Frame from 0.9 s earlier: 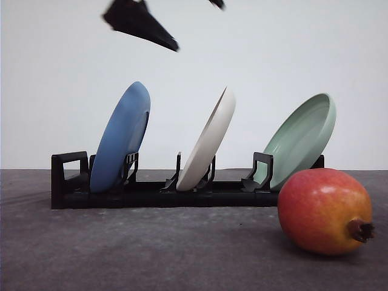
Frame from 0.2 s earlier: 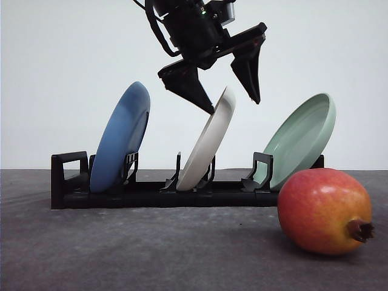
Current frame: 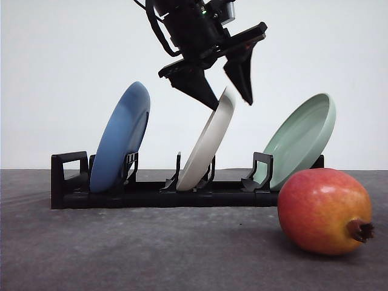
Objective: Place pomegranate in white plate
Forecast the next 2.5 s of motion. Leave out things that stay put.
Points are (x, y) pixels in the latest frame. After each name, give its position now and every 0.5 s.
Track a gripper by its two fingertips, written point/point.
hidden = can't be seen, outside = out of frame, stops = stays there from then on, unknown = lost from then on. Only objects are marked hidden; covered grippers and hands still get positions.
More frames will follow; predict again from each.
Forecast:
white plate: (207, 139) (207, 136) (207, 64) (170, 17) (122, 33) (98, 135)
robot's left gripper: (234, 107)/(244, 105) (238, 105)/(238, 105) (254, 34)/(254, 34) outside outside (131, 152)/(131, 152)

